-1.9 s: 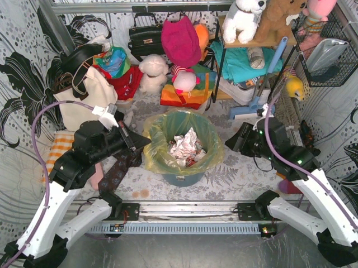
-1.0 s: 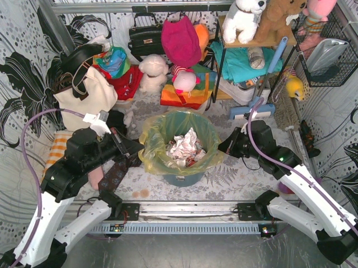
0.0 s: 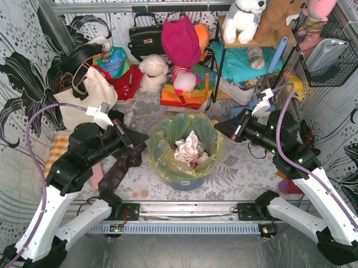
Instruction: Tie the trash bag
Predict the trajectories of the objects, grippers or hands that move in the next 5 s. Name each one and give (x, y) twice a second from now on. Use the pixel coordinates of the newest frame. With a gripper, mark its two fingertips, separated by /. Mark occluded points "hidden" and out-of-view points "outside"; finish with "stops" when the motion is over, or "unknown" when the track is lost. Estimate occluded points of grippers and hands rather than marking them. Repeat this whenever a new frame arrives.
yellow plastic trash bag: (187, 147) (187, 147) (187, 147) (190, 145) (186, 146) (186, 146) (186, 141) (187, 136) (189, 131) stops
robot's left gripper: (148, 136)/(148, 136) (139, 159)/(146, 155) (148, 162)/(157, 157) (155, 160)/(156, 159) (150, 150)/(150, 150) (157, 143)/(157, 143) (163, 126)/(163, 126) (160, 109)/(160, 109) (154, 93)/(154, 93) (129, 80)/(129, 80) (128, 81)/(128, 81)
robot's right gripper: (215, 125)/(215, 125) (214, 125)/(214, 125) (213, 128)/(213, 128) (213, 131)/(213, 131) (214, 130)/(214, 130) (203, 121)/(203, 121) (196, 99)/(196, 99) (207, 91)/(207, 91) (228, 81)/(228, 81) (257, 73)/(257, 73) (254, 77)/(254, 77)

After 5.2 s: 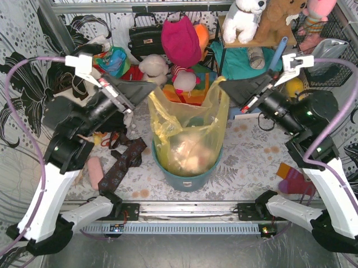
yellow plastic trash bag: (188, 131) (186, 136) (188, 138) (187, 137) (186, 137) (185, 136) (185, 136) (185, 135) (187, 134) (191, 133) (193, 127)
teal plastic bin: (187, 153) (187, 153) (187, 153) (187, 153) (187, 153) (187, 153) (187, 153) (187, 153) (190, 152) (196, 151) (197, 146)
robot's left gripper: (153, 82)/(153, 82) (154, 94)/(159, 95) (146, 115)/(154, 115) (153, 115)/(154, 115) (142, 108)/(142, 108) (131, 104)/(139, 104) (134, 102)/(139, 101) (139, 102)/(139, 102) (139, 82)/(139, 82) (158, 81)/(158, 81) (161, 80)/(161, 80)
robot's right gripper: (222, 82)/(222, 82) (220, 93)/(222, 89) (219, 100)/(223, 94) (222, 101)/(226, 96) (226, 99)/(230, 96) (229, 99)/(234, 95) (234, 99)/(239, 95) (228, 95)/(233, 94) (226, 75)/(226, 75) (218, 90)/(218, 90) (220, 97)/(220, 97)

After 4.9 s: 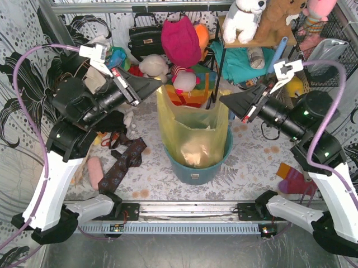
yellow plastic trash bag: (193, 129) (190, 114) (191, 119) (192, 125) (193, 128) stops
robot's left gripper: (160, 80)/(160, 80) (161, 44)/(161, 44) (160, 86)/(160, 86) (152, 84)/(152, 84) (152, 83)/(152, 83) (157, 92)/(157, 92) (156, 91)/(156, 91) (156, 90)/(156, 90) (155, 90)/(155, 90) (154, 90)/(154, 90) (146, 84)/(148, 100)
robot's right gripper: (220, 96)/(220, 96) (213, 64)/(213, 64) (215, 89)/(215, 89) (227, 83)/(227, 83) (225, 79)/(225, 79) (226, 94)/(226, 94) (237, 80)/(246, 73) (174, 98)/(180, 82) (156, 104)/(161, 86) (153, 98)/(155, 91) (154, 97)/(154, 97)

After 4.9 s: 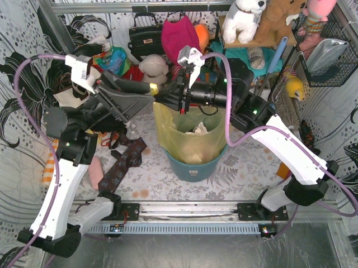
yellow plastic trash bag: (194, 128) (196, 127) (196, 127) (197, 128) (198, 130) (199, 131) stops
robot's left gripper: (150, 84)/(151, 97) (144, 91)/(151, 114) (160, 90)/(159, 113) (175, 107)/(172, 118) (180, 118)/(178, 125) (185, 125)/(183, 128) (186, 126)/(186, 126) stops
robot's right gripper: (153, 96)/(153, 96) (159, 97)/(159, 97) (158, 97)/(158, 97) (158, 97)/(158, 97) (158, 96)/(158, 96) (159, 95)/(159, 95) (162, 95)/(163, 91) (202, 79)/(214, 68) (234, 98)/(247, 94) (236, 102)/(243, 100) (237, 104)/(237, 104)

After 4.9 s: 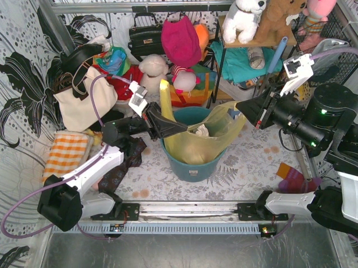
yellow plastic trash bag: (201, 132) (198, 130) (196, 129) (194, 128) (193, 129) (195, 129) (194, 128) (194, 128) (195, 131) (193, 133) (192, 133)
robot's left gripper: (186, 126)/(186, 126) (185, 126)/(185, 126) (178, 114)/(178, 128) (151, 61)/(157, 80) (205, 70)/(216, 80) (206, 83)/(223, 96) (191, 110)/(191, 142) (221, 117)/(229, 141) (203, 96)/(222, 118) (214, 96)/(234, 117) (224, 103)/(225, 105)
robot's right gripper: (237, 104)/(238, 103) (230, 86)/(230, 86) (227, 81)/(227, 81) (224, 81)/(224, 81) (223, 80)/(223, 80) (223, 80)/(223, 80) (223, 80)/(223, 80) (224, 80)/(224, 80) (218, 88)/(218, 88) (215, 93)/(215, 93) (221, 93)/(227, 91)

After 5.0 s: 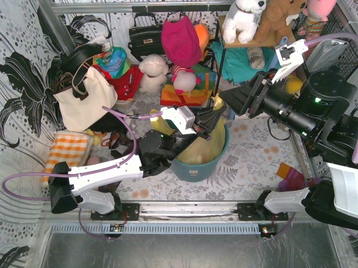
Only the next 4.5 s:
yellow plastic trash bag: (192, 133) (192, 133) (192, 132) (191, 132) (190, 132) (189, 134) (187, 135) (187, 138) stops
robot's left gripper: (224, 103)/(225, 104) (225, 104)/(225, 104) (218, 95)/(233, 108) (218, 89)/(231, 101) (216, 86)/(230, 104) (225, 100)/(227, 103) (221, 107)/(221, 107) (223, 121)/(223, 121) (224, 129)/(224, 129) (223, 133)/(223, 133)
robot's right gripper: (221, 93)/(228, 91) (215, 96)/(215, 96) (217, 96)/(217, 96) (214, 96)/(214, 96) (212, 99)/(212, 99) (212, 99)/(212, 99) (206, 97)/(212, 94) (174, 88)/(182, 78) (176, 81)/(180, 74) (165, 94)/(167, 87)

